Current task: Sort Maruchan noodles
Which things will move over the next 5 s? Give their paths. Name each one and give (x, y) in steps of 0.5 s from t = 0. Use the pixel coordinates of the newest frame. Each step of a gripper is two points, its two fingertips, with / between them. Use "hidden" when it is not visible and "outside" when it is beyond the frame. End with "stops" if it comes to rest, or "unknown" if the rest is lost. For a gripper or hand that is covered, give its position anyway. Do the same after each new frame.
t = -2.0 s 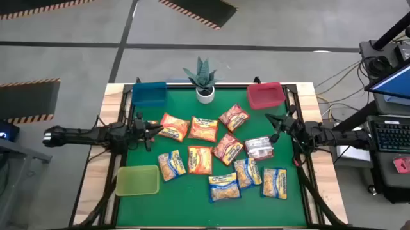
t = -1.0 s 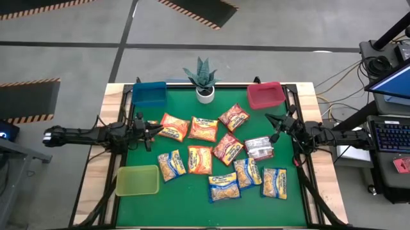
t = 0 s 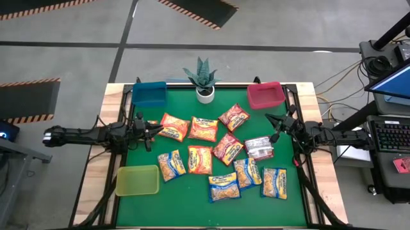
robot's left gripper: (163, 126)/(164, 128) (163, 126)/(164, 128) (163, 126)/(164, 128) (163, 126)/(163, 127) (153, 112)/(153, 113) (158, 111)/(159, 113) (196, 119)/(196, 121) (209, 118)/(209, 120) (216, 115)/(217, 116) (223, 116)/(224, 117) (223, 114)/(224, 115)
robot's right gripper: (263, 117)/(263, 117) (263, 117)/(263, 117) (263, 117)/(263, 117) (263, 117)/(263, 117) (263, 115)/(263, 115) (259, 116)/(259, 116) (251, 117)/(251, 117) (255, 119)/(255, 119) (251, 118)/(251, 118) (249, 119)/(253, 117) (244, 119)/(252, 118)

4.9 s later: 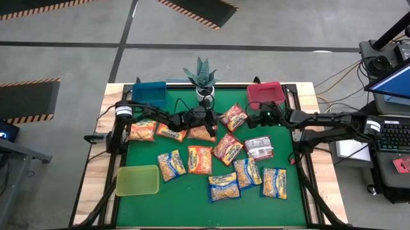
dark red noodle packet: (234, 118) (234, 118) (233, 118) (232, 117) (231, 117) (232, 115) (247, 95) (262, 86) (260, 86) (259, 87) (258, 88)
robot's left gripper: (224, 114)/(224, 116) (224, 119)/(225, 120) (223, 119)/(224, 121) (223, 119)/(223, 121) (222, 118)/(223, 119) (210, 112)/(210, 114) (193, 116)/(193, 118) stops
robot's right gripper: (244, 120)/(253, 118) (243, 117)/(251, 116) (234, 117)/(241, 116) (231, 117)/(235, 116) (232, 116)/(232, 116) (232, 112)/(232, 112) (250, 91)/(250, 91) (265, 82)/(265, 82) (262, 80)/(262, 80) (258, 84)/(258, 84) (254, 87)/(254, 87)

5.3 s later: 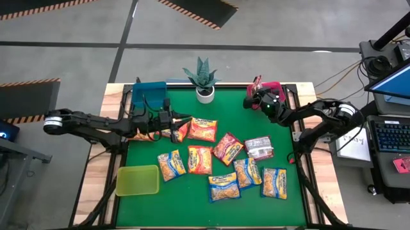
dark red noodle packet: (257, 89) (260, 92) (263, 94) stops
robot's left gripper: (191, 116)/(192, 118) (191, 116)/(192, 118) (191, 116)/(192, 118) (192, 121)/(192, 122) (190, 125)/(191, 127) (187, 135)/(187, 136) (187, 133)/(187, 135) (190, 132)/(192, 136) (192, 129)/(196, 134) (193, 126)/(199, 130) (193, 125)/(200, 129)
robot's right gripper: (251, 89)/(253, 88) (244, 94)/(249, 92) (245, 94)/(250, 91) (242, 93)/(248, 90) (229, 128)/(232, 125) (228, 147)/(230, 144) (223, 142)/(224, 141) (211, 132)/(211, 132) stops

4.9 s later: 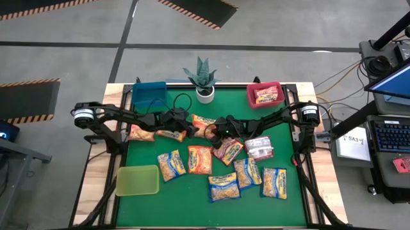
orange noodle packet: (204, 127) (204, 128) (203, 127) (202, 125) (200, 125) (184, 135) (156, 159) (144, 176) (144, 181) (143, 184) (143, 185)
robot's left gripper: (193, 124)/(199, 129) (199, 126)/(204, 130) (201, 128)/(203, 129) (201, 125)/(202, 126) (196, 120)/(197, 121) (182, 133)/(182, 135) (150, 157)/(150, 158) (135, 176)/(134, 178) (138, 181)/(137, 182) (141, 186)/(139, 189) (143, 186)/(138, 195)
robot's right gripper: (214, 133)/(214, 133) (214, 133)/(214, 133) (212, 132)/(212, 131) (213, 127)/(215, 123) (218, 124)/(220, 120) stops

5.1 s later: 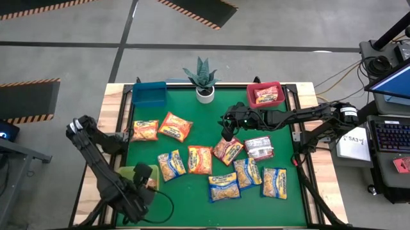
blue noodle packet: (172, 165) (172, 165) (172, 165) (172, 165) (172, 165) (172, 164) (172, 164) (172, 161) (173, 157) (173, 153) (177, 151)
robot's left gripper: (144, 183)/(140, 192) (170, 162)/(169, 167) (174, 152)/(174, 154) (173, 159)/(172, 161) (173, 161)/(173, 163) (177, 143)/(177, 144) (176, 158)/(176, 160) (179, 140)/(179, 141) (175, 149)/(174, 151) (165, 151)/(164, 152) (179, 138)/(179, 139)
robot's right gripper: (218, 122)/(220, 118) (218, 121)/(220, 118) (218, 123)/(220, 119) (217, 127)/(217, 127) (216, 128)/(216, 128) (216, 128)/(216, 128) (215, 130)/(215, 130) (215, 131)/(215, 131) (213, 130)/(213, 130) (210, 131)/(212, 129) (209, 132)/(213, 127)

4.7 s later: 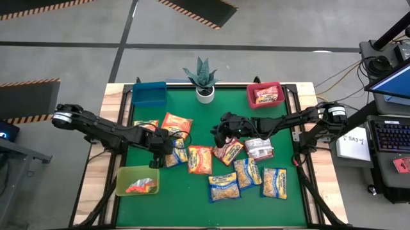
robot's left gripper: (168, 152)/(168, 153) (176, 146)/(176, 148) (170, 153)/(170, 155) (170, 154)/(169, 156) (171, 152)/(171, 153) (171, 152)/(171, 153) (175, 151)/(175, 153) (177, 150)/(177, 151) (176, 147)/(176, 148) (174, 143)/(173, 148) (174, 145)/(174, 155)
robot's right gripper: (210, 131)/(213, 128) (209, 132)/(213, 128) (201, 134)/(205, 130) (188, 143)/(192, 139) (186, 143)/(190, 139) (181, 146)/(184, 143) (178, 146)/(182, 141) (179, 141)/(180, 140) (178, 145)/(178, 145) (175, 150)/(175, 150) (175, 151)/(175, 151)

